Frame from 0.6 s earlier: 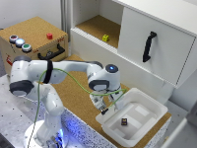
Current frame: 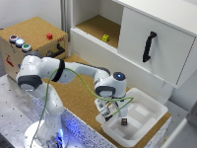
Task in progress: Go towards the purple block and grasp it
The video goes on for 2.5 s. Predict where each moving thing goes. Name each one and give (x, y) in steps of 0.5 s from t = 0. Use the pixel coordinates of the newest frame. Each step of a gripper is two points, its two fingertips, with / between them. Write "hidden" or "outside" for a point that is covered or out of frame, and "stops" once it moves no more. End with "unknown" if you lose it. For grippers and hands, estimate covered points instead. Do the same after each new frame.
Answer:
gripper: (120, 115)/(115, 105) (122, 120)/(118, 110) (124, 121)/(120, 111) (126, 122)/(122, 112) (126, 124)/(122, 114) (127, 122)/(124, 115)

